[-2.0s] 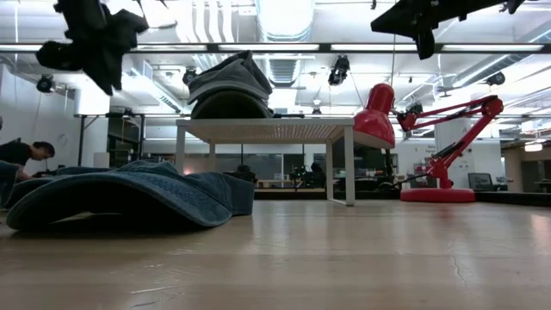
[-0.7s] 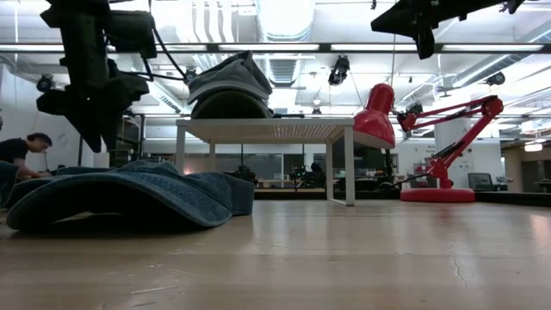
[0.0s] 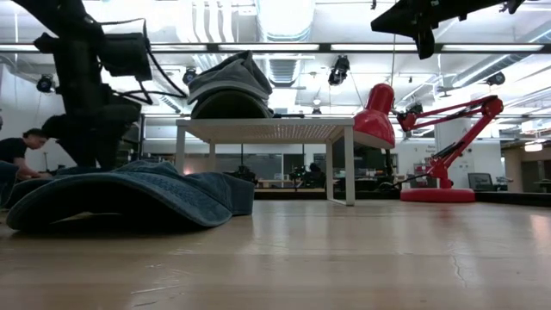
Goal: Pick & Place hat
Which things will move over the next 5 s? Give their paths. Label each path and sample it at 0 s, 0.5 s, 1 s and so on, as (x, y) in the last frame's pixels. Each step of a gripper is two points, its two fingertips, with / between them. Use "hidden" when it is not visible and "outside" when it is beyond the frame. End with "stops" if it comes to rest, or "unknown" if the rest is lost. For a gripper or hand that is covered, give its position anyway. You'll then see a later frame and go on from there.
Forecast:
dark navy baseball cap: (71, 187) (69, 189) (69, 181) (65, 148) (79, 104) (126, 78) (173, 53) (271, 39) (312, 36) (320, 31) (323, 25)
robot's left gripper: (95, 174)/(113, 171) (80, 193)/(92, 194) (93, 190)/(93, 190) (93, 134)/(93, 134) (77, 70)/(77, 70) (84, 12)/(84, 12) outside outside outside outside outside
robot's right gripper: (370, 27)/(370, 28) (370, 27)/(370, 28) (370, 26)/(370, 28) (370, 26)/(370, 28) (369, 26)/(370, 27) (369, 22)/(369, 24) (369, 14)/(369, 17) (369, 16)/(369, 19) (377, 28)/(377, 30) outside outside

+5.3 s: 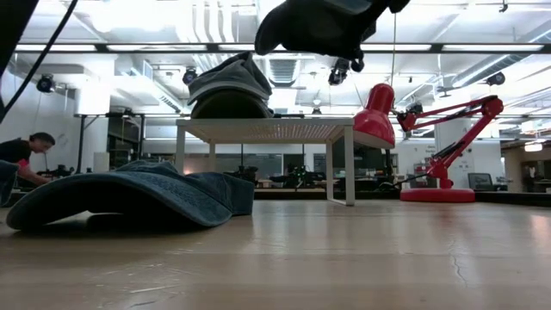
dark navy baseball cap: (325, 22) (322, 25) (324, 25) (331, 24) (346, 24) (359, 26) (355, 31) (341, 20) (326, 24) (317, 48) (317, 65)
robot's left gripper: outside outside (319, 1)/(319, 1) outside outside outside outside outside outside outside outside
robot's right gripper: outside outside/(347, 12) outside/(341, 16) (349, 4)/(337, 19) (350, 15)/(350, 15) (368, 18)/(368, 18) (366, 15)/(366, 15) outside (340, 15)/(340, 15) (333, 38)/(333, 38) (328, 59)/(328, 59)

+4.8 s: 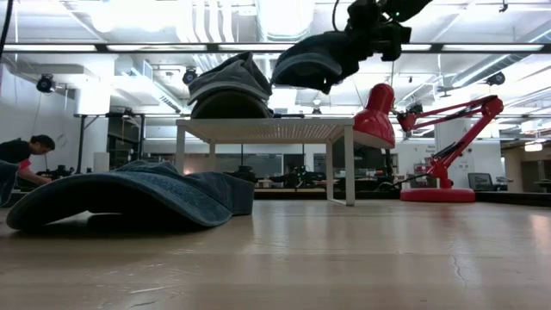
dark navy baseball cap: (317, 60) (318, 71) (319, 83) (318, 87) (317, 91) (316, 94) (315, 95) (316, 97) (318, 100) stops
robot's left gripper: outside outside (196, 15)/(197, 12) (192, 13)/(193, 10) (195, 15)/(196, 12) (197, 14)/(197, 11) (196, 14)/(197, 11) (197, 14)/(197, 11) (197, 14)/(197, 11) (200, 18)/(200, 15) (201, 21)/(202, 18)
robot's right gripper: (328, 51)/(328, 51) (326, 66)/(326, 66) (325, 72)/(325, 72) (328, 79)/(328, 79) (328, 80)/(328, 80) (325, 81)/(321, 84) (324, 81)/(321, 84) (326, 79)/(318, 86) (325, 91)/(322, 95) (325, 113)/(325, 112) (320, 111)/(319, 110)

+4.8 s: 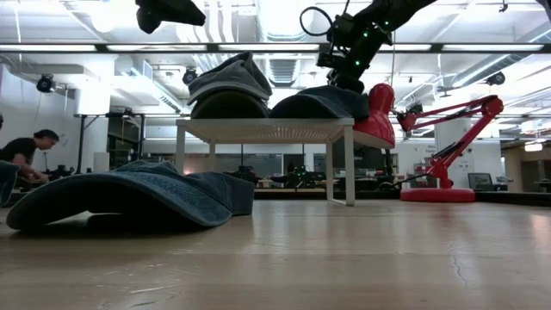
dark navy baseball cap: (320, 103) (320, 103) (320, 103) (317, 105) (314, 105) (310, 106) stops
robot's left gripper: (201, 21)/(202, 18) (202, 20)/(203, 17) (202, 19)/(203, 16) (202, 19)/(203, 16) (203, 19)/(203, 16) (203, 19)/(203, 16) (203, 19)/(203, 16) (202, 19)/(203, 16) (195, 19)/(196, 16) (168, 3)/outside outside
robot's right gripper: (321, 112)/(321, 111) (329, 98)/(329, 98) (358, 84)/(357, 86) (353, 105)/(352, 106) (334, 107)/(333, 107) (325, 108)/(324, 107) (328, 99)/(327, 99) (328, 57)/(326, 59) (335, 11)/(331, 16) outside outside

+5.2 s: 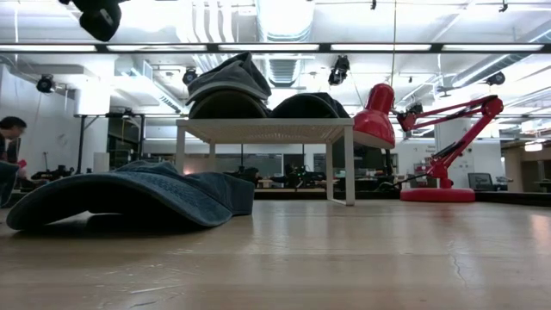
blue denim baseball cap: (138, 195) (138, 195) (138, 195) (138, 195) (117, 195) (153, 196) (234, 197) (291, 142) (306, 49) (295, 11) (315, 21)
robot's left gripper: outside (117, 10)/(114, 4) (102, 6)/(98, 0) (99, 10)/(95, 4) (99, 10)/(95, 5) (99, 10)/(95, 5) (99, 10)/(95, 5) (99, 10)/(95, 5) (99, 10)/(95, 6) (100, 8)/(95, 3) (102, 4)/outside
robot's right gripper: outside (231, 19)/(233, 30) (192, 94)/(213, 119) (205, 165)/(232, 178) (188, 175)/(217, 188) (210, 215)/(237, 220) (322, 231)/(328, 228) (341, 177)/(341, 177) (346, 47)/(346, 47) outside (345, 23)/(346, 23)

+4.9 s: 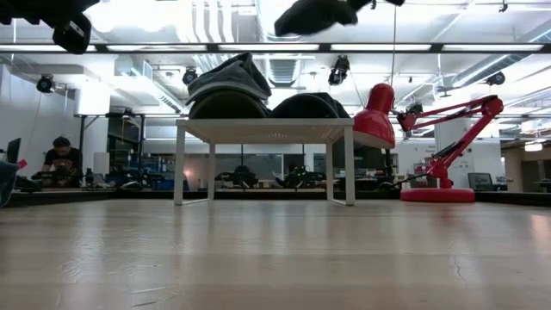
blue denim baseball cap: (316, 16) (312, 50) (306, 71) (307, 81) (308, 89) (308, 94) stops
robot's left gripper: (102, 4)/outside (102, 4)/outside (102, 5)/outside (102, 5)/outside (102, 5)/outside (102, 5)/outside (103, 11)/(99, 4) outside outside outside outside
robot's right gripper: (344, 16)/(344, 16) (341, 50)/(341, 50) (334, 70)/(334, 70) (332, 79)/(332, 79) (331, 82)/(336, 86) (353, 80)/(361, 85) (366, 50)/(370, 54) (382, 32)/(385, 40) (376, 38)/(379, 45) (376, 32)/(378, 40) (376, 32)/(378, 39)

